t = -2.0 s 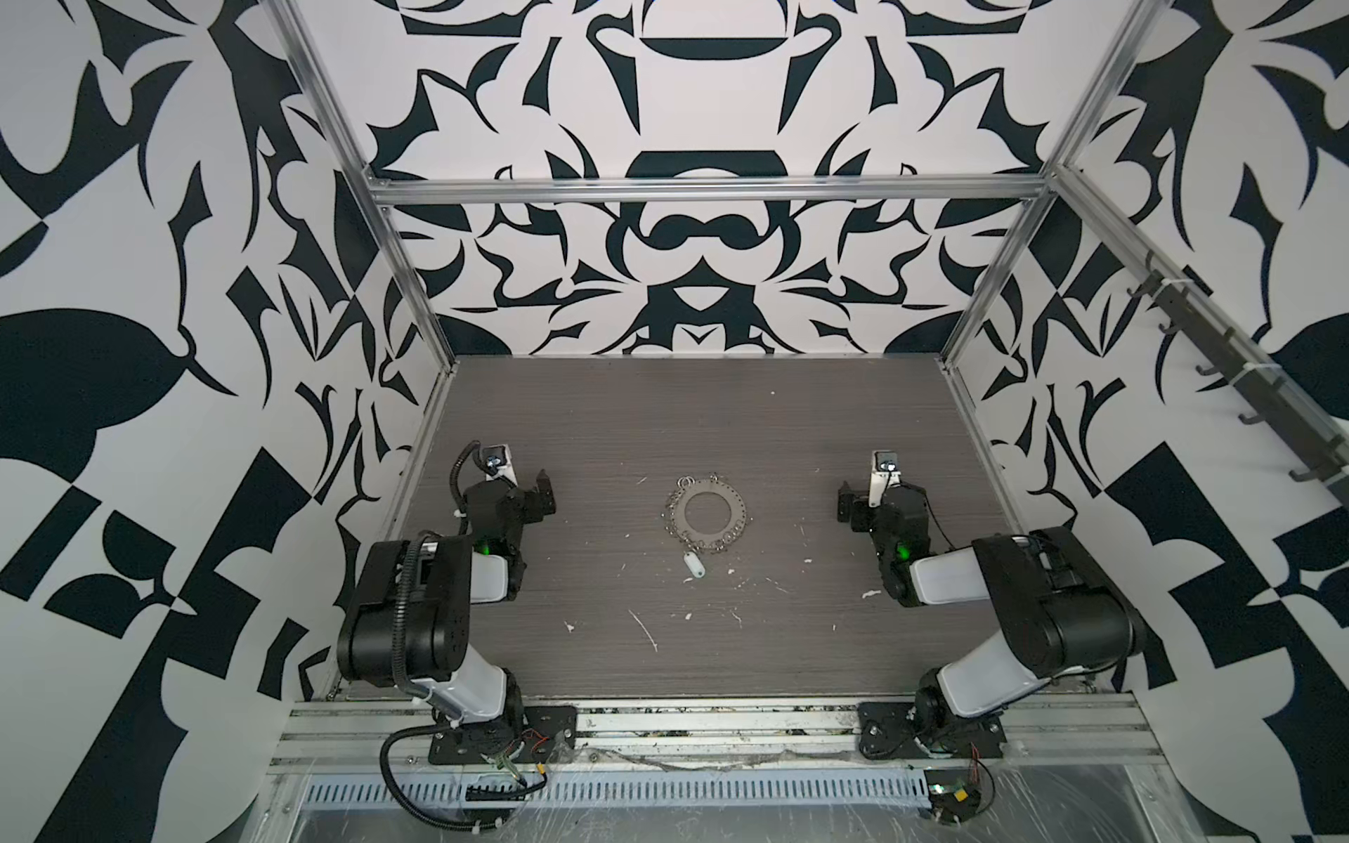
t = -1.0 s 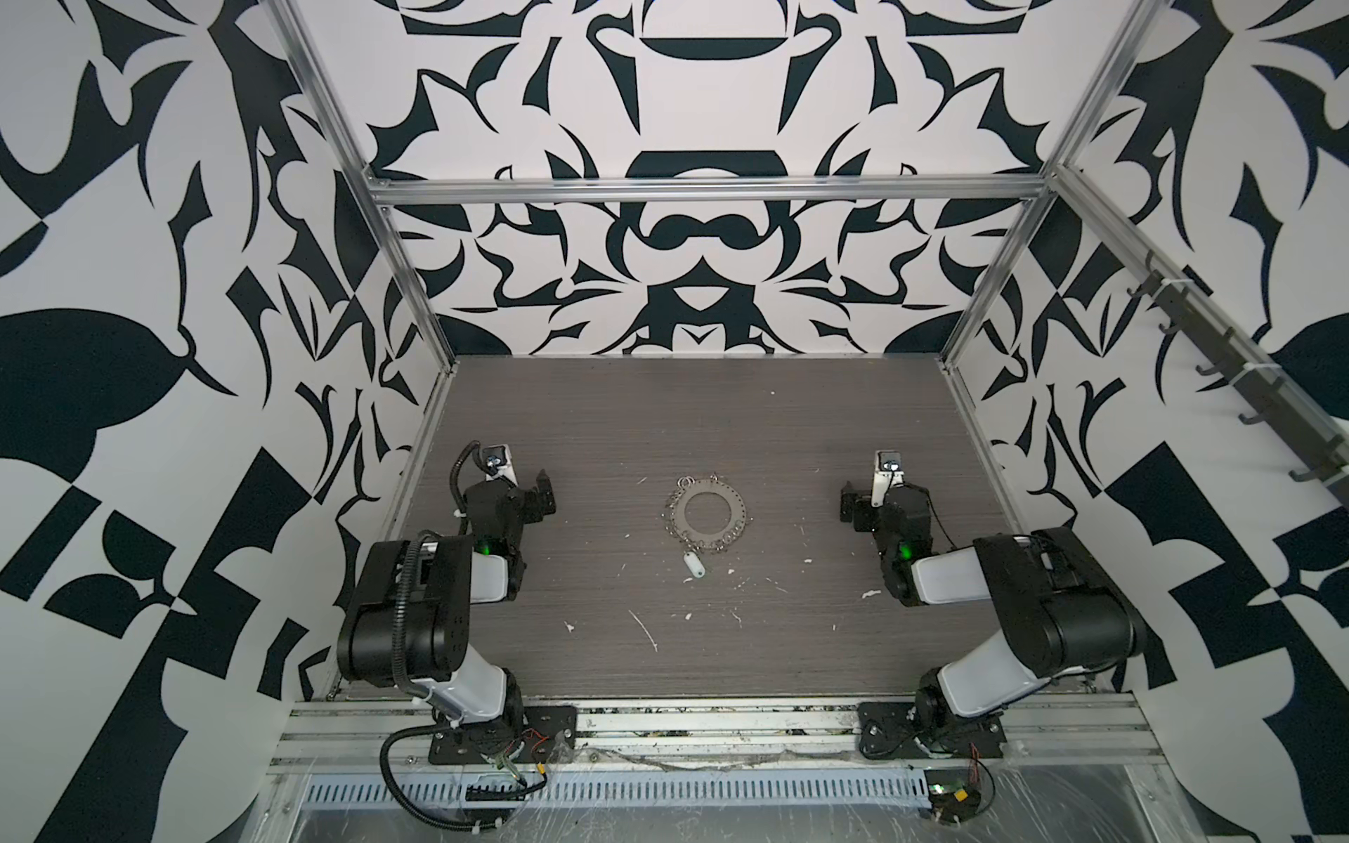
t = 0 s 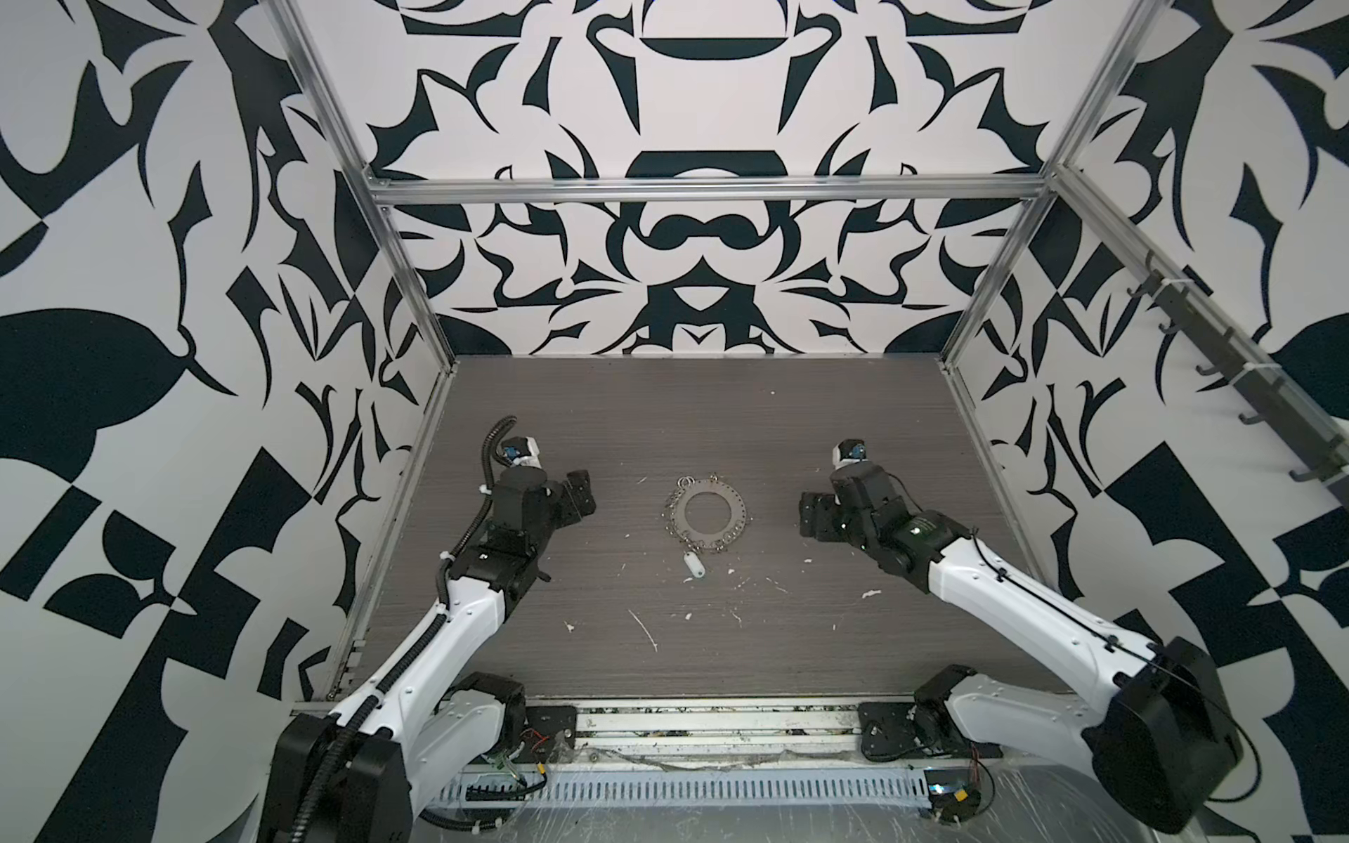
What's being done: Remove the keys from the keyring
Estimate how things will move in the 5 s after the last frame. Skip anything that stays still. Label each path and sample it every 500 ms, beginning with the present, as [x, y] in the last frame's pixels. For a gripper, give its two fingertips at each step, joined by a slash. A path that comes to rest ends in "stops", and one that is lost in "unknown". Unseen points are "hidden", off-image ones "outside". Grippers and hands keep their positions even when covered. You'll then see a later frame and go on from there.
metal disc with keyrings and tag: [706, 514] [706, 514] [706, 514] [706, 514] [708, 520] [723, 526] [733, 530] stops
robot's left gripper: [540, 488]/[585, 473] [583, 536]/[616, 523] [595, 544]/[623, 531] [599, 548]/[625, 536] [597, 553]/[623, 540] stops
robot's right gripper: [804, 504]/[852, 506] [738, 537]/[772, 535] [695, 532]/[716, 529] [684, 538]/[695, 537] [686, 539]/[686, 539] [717, 548]/[727, 545] [727, 562]/[741, 559] [717, 566]/[728, 564] [710, 558]/[718, 557] [697, 559]/[708, 557] [714, 555]/[725, 552]

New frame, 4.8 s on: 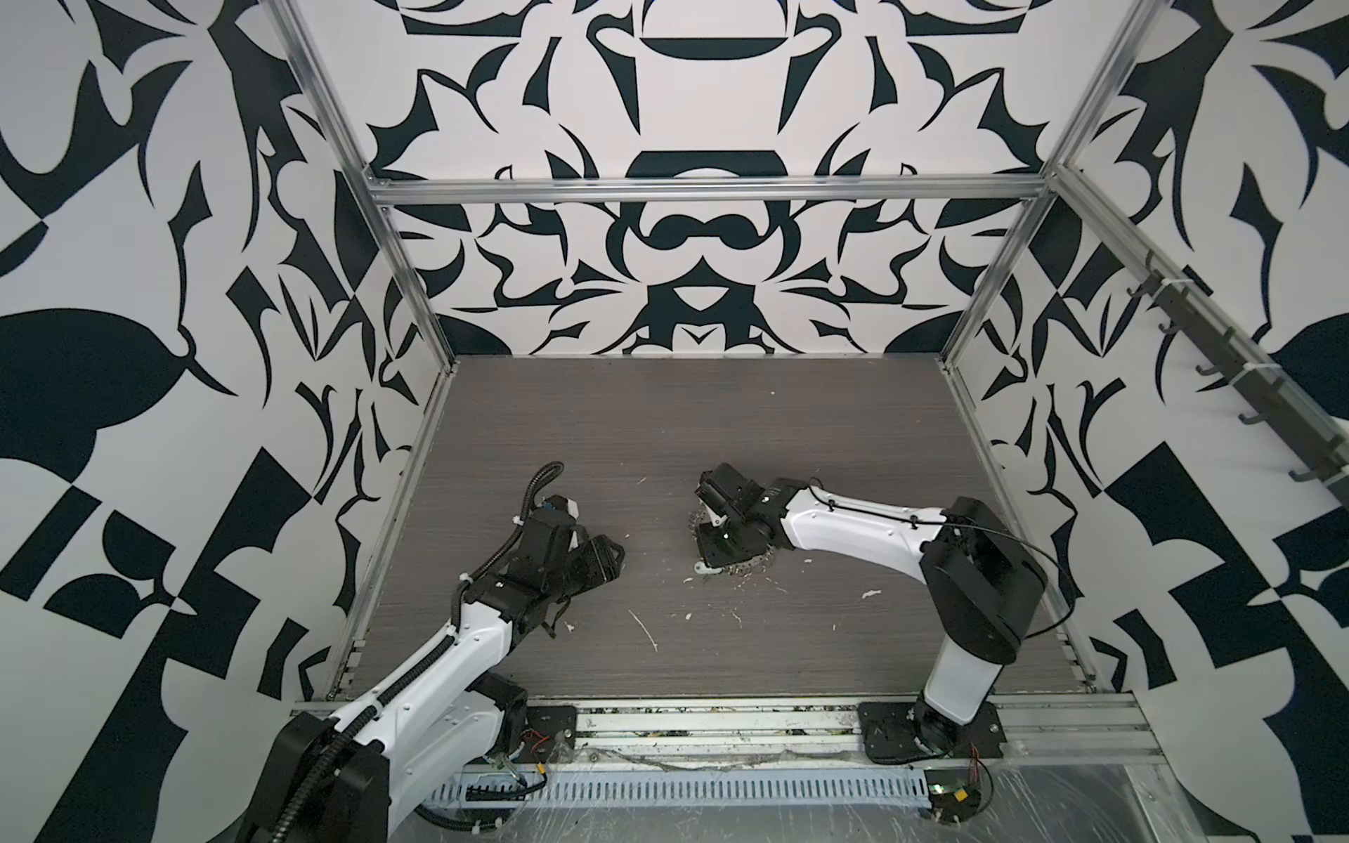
robot's right gripper: [705, 554]/[716, 552] [719, 557]/[727, 555] [721, 564]/[728, 562] [719, 567]/[727, 564] [719, 569]/[727, 566] [722, 572]/[725, 571] [725, 567]/[725, 567] [735, 577]/[742, 573] [744, 574]/[755, 572] stops

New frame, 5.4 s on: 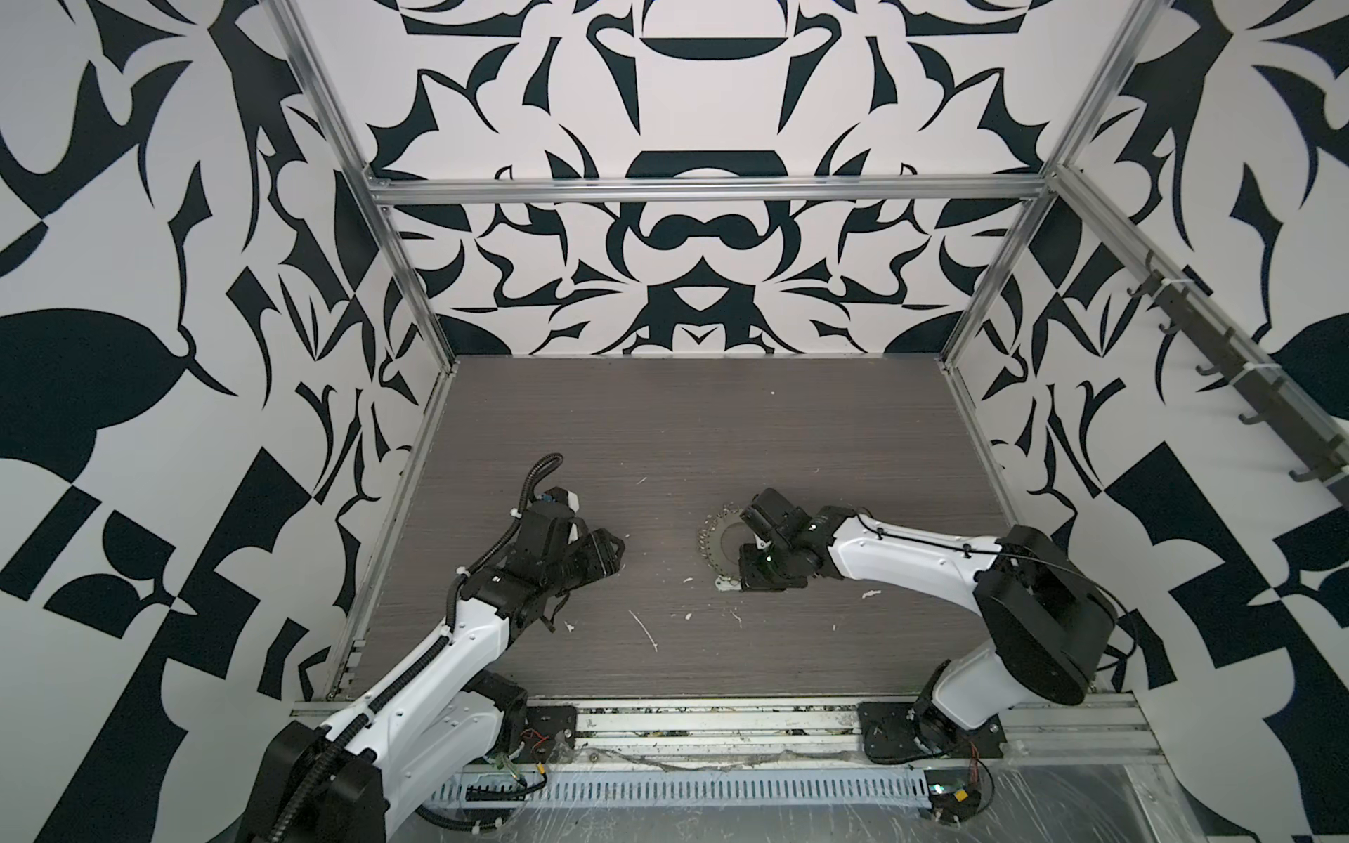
metal disc with keyrings and tag: [740, 544] [736, 523] [733, 521] [702, 531] [700, 530] [700, 532] [701, 534] [702, 533] [701, 524] [691, 543] [697, 549]
robot's left gripper: [595, 555]/[622, 545] [620, 500]/[644, 505] [658, 481]/[672, 498] [672, 485]/[679, 506] [680, 492]/[685, 509] [686, 491]/[689, 505] [693, 491]/[695, 502] [700, 496]/[700, 496] [697, 488]/[697, 488] [694, 516]/[694, 516] [696, 520]/[696, 520]
robot's right gripper: [750, 578]/[750, 578] [742, 508]/[742, 508] [731, 489]/[731, 489] [707, 504]/[707, 504] [706, 496]/[706, 496] [707, 493]/[707, 493] [706, 492]/[706, 491] [706, 494]/[706, 494] [717, 511]/[718, 498] [709, 509]/[710, 494] [702, 520]/[701, 506]

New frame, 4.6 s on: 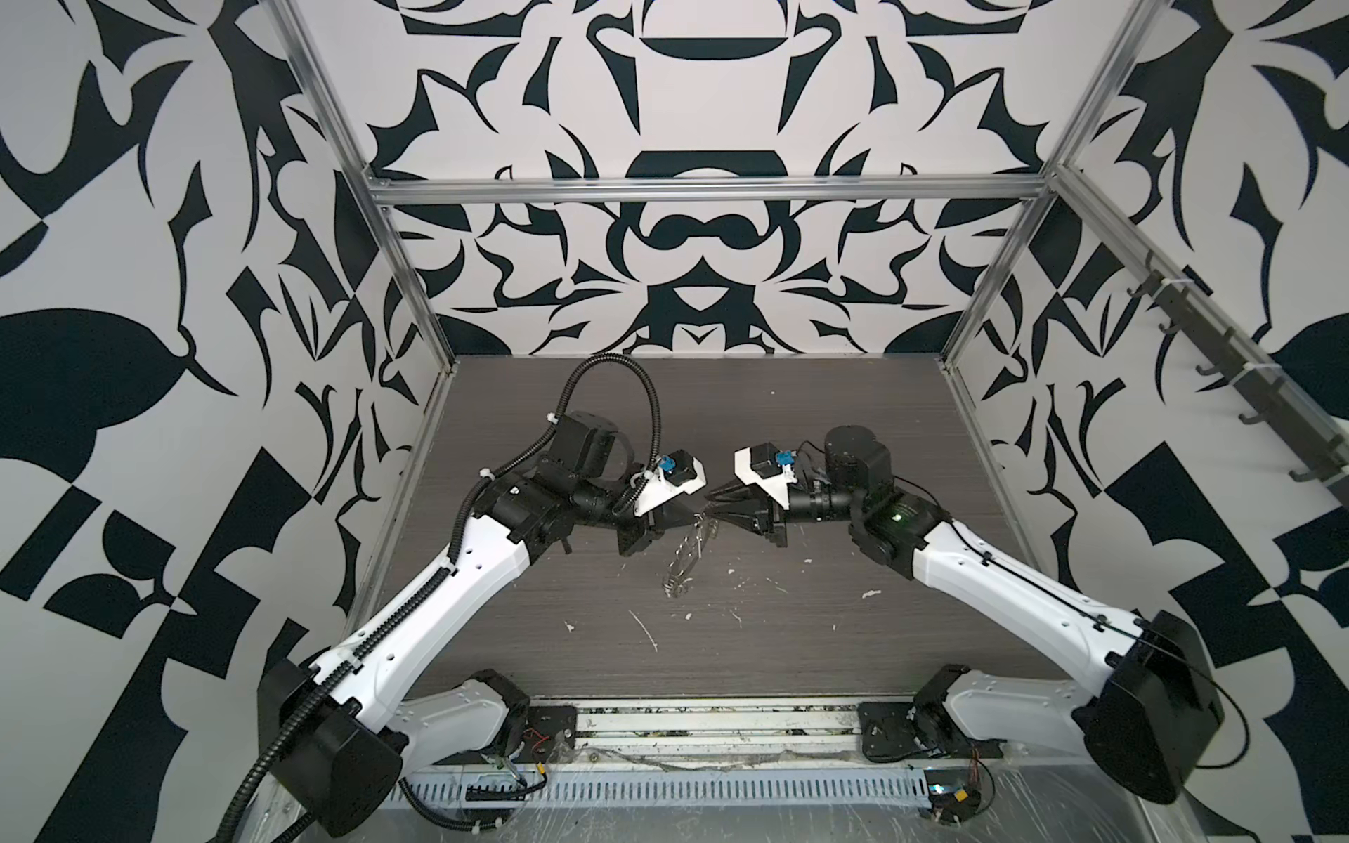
metal disc with keyrings and tag: [689, 548] [700, 550] [701, 543] [698, 531] [700, 518] [702, 514] [687, 506] [687, 529] [687, 538] stops
robot's left gripper: [695, 519]/[695, 519] [696, 520]/[696, 520] [695, 509]/[697, 523] [684, 485]/[688, 500] [694, 480]/[697, 493] [697, 485]/[697, 485] [685, 480]/[685, 480] [681, 501]/[681, 501] [681, 507]/[681, 507] [682, 509]/[682, 509] [662, 476]/[669, 495]
robot's right gripper: [706, 511]/[706, 497] [702, 523]/[701, 510] [700, 516]/[700, 516] [706, 494]/[706, 494] [706, 478]/[706, 478] [706, 481]/[706, 481] [708, 499]/[709, 477] [702, 498]/[702, 478] [689, 508]/[688, 491] [685, 505]/[685, 505] [692, 487]/[692, 487]

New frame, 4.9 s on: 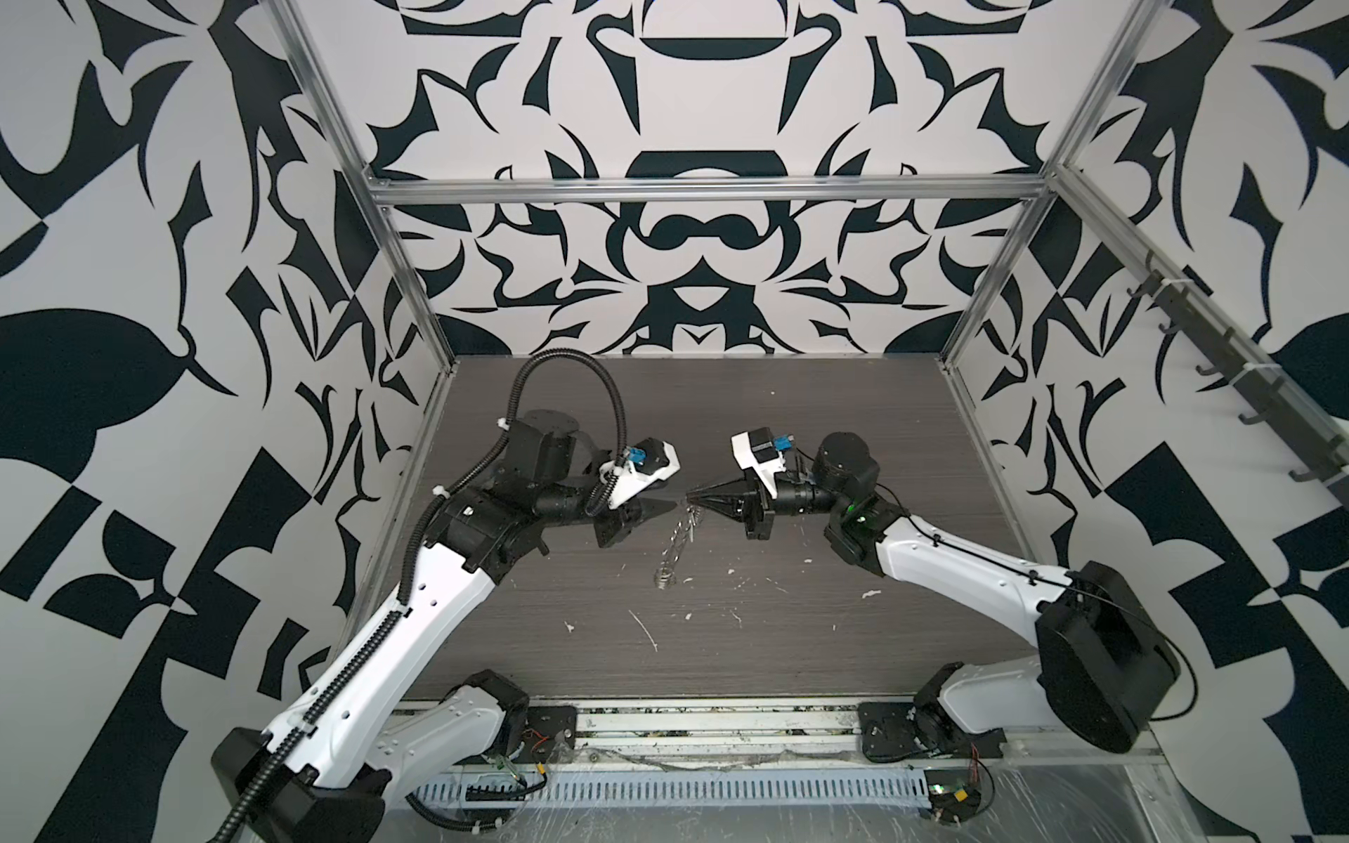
metal disc with keyrings and tag: [679, 542] [682, 518] [686, 511] [691, 512] [678, 508] stops
robot's left gripper: [668, 484]/[674, 505] [676, 464]/[680, 479] [683, 464]/[686, 473] [686, 469]/[686, 469] [675, 478]/[675, 478] [669, 489]/[669, 489] [671, 495]/[671, 495] [666, 473]/[671, 490] [668, 465]/[671, 476] stops
robot's right gripper: [689, 495]/[689, 495] [692, 467]/[692, 467] [694, 462]/[694, 462] [690, 462]/[690, 462] [705, 469]/[704, 444] [690, 499]/[689, 478] [677, 495]/[677, 490] [678, 487]/[678, 487] [680, 473]/[680, 473] stops

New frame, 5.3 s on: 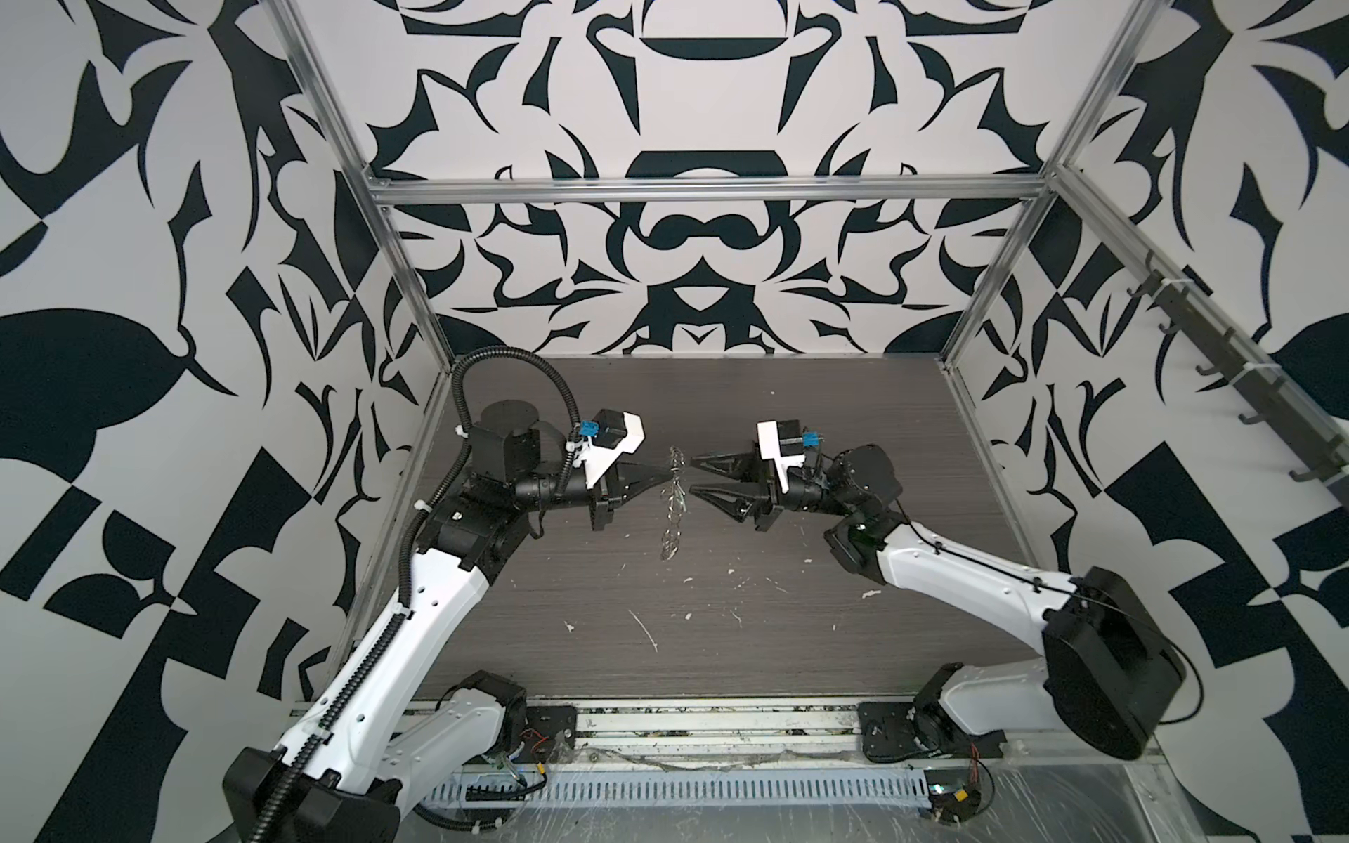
metal disc with keyrings and tag: [674, 504] [673, 514] [665, 526] [664, 513] [671, 519] [676, 534] stops
robot's left gripper: [672, 473]/[672, 473] [672, 472]/[672, 472] [663, 492]/[663, 492] [658, 493]/[658, 493] [671, 497]/[671, 497] [675, 504]/[675, 504] [674, 506]/[674, 506] [674, 506]/[674, 506] [673, 495]/[674, 516] [668, 492]/[669, 513] [659, 480]/[664, 505]
robot's right gripper: [692, 486]/[692, 460] [695, 501]/[698, 476] [704, 504]/[709, 479] [710, 508]/[715, 484] [710, 507]/[715, 484] [697, 512]/[697, 494] [683, 512]/[684, 500] stops

